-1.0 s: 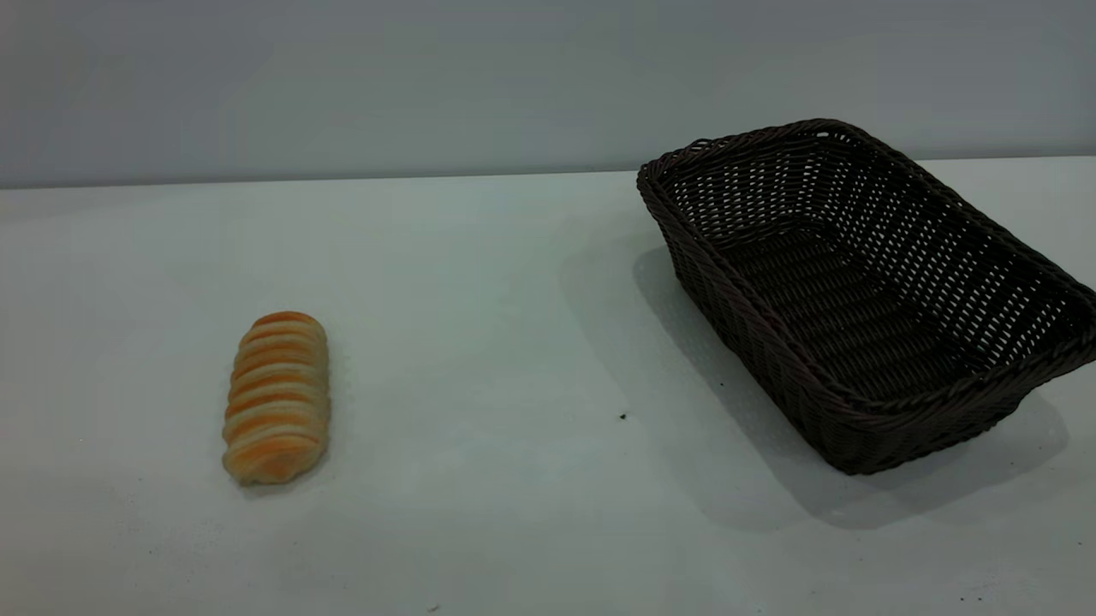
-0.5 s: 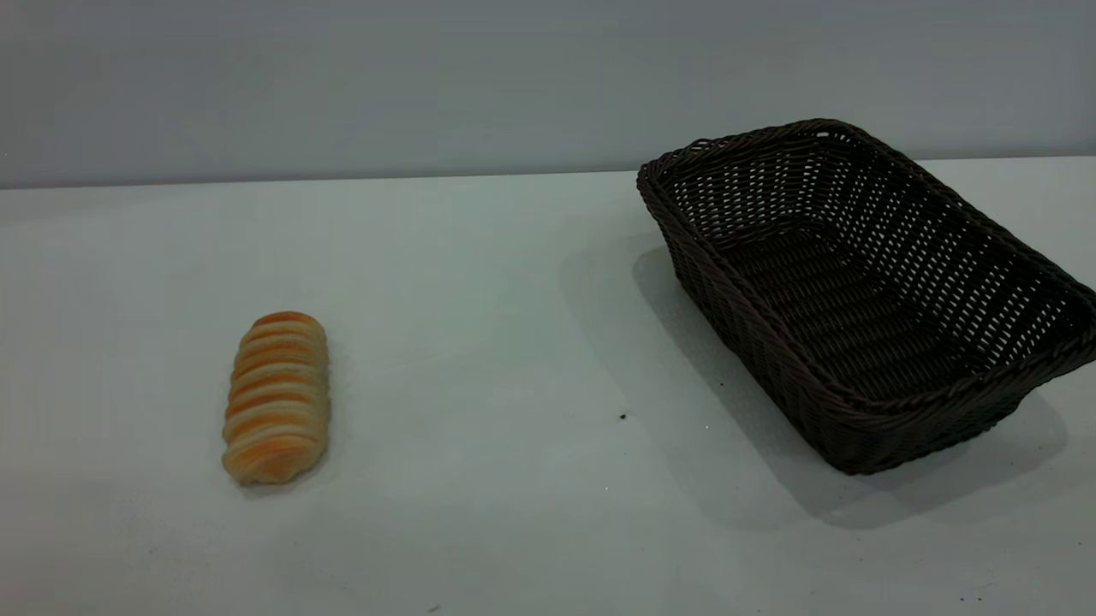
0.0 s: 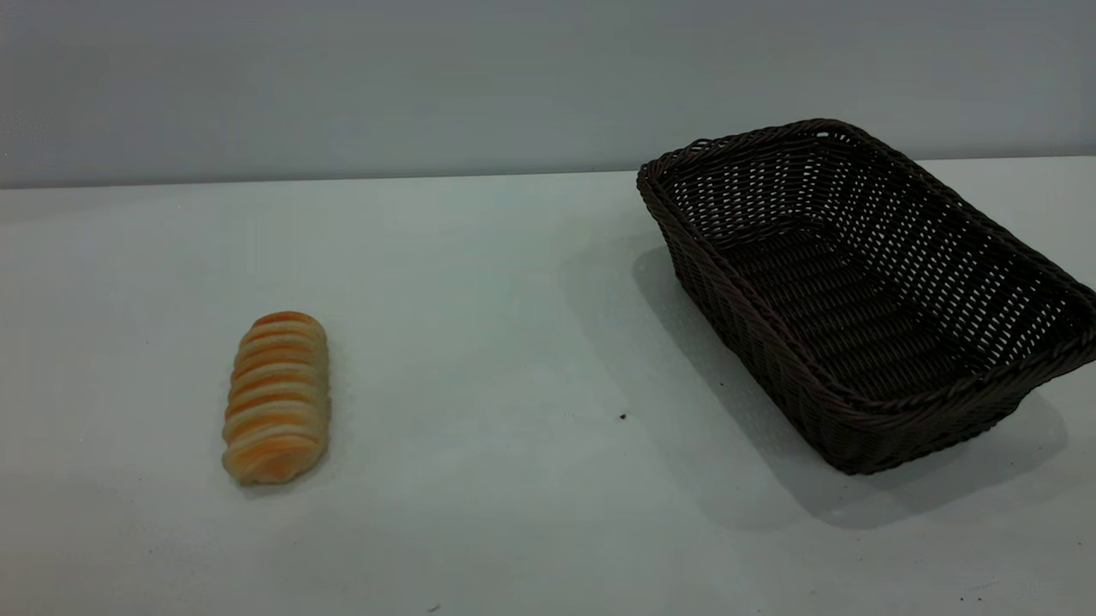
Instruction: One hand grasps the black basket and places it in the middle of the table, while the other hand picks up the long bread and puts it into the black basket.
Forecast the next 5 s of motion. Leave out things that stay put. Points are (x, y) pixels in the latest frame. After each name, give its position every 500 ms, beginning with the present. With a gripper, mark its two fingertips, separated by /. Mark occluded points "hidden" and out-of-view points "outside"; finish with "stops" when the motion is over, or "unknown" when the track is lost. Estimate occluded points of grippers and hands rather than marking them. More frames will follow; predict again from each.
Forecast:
black wicker basket: (870, 296) (870, 296) (870, 296) (870, 296) (870, 296) (870, 296) (790, 308) (707, 320) (623, 333) stops
right gripper: outside outside outside (972, 317)/(1075, 391) (901, 361)/(980, 438) (924, 386)/(948, 437) (880, 370)/(908, 404) (834, 354)/(866, 370) (788, 337)/(825, 336) outside outside

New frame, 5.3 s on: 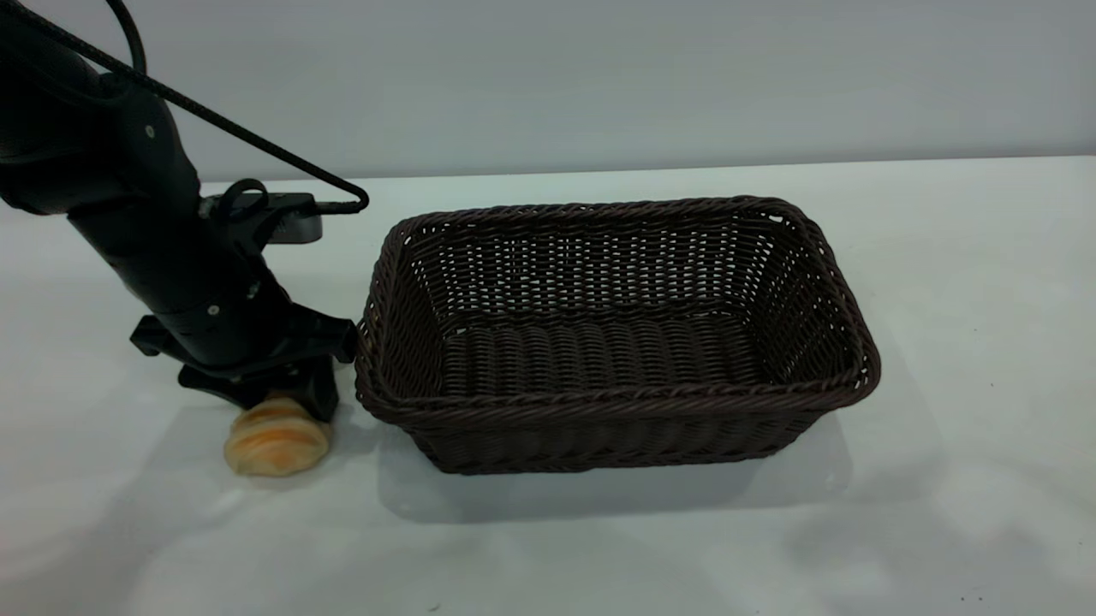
long ridged bread: (279, 397) (270, 308) (422, 244) (533, 296) (567, 352) stops
left gripper: (325, 419)/(245, 407) (291, 318)/(249, 303) (450, 262)/(412, 242) (556, 305)/(521, 285) (532, 236)/(501, 216) outside outside outside outside outside outside

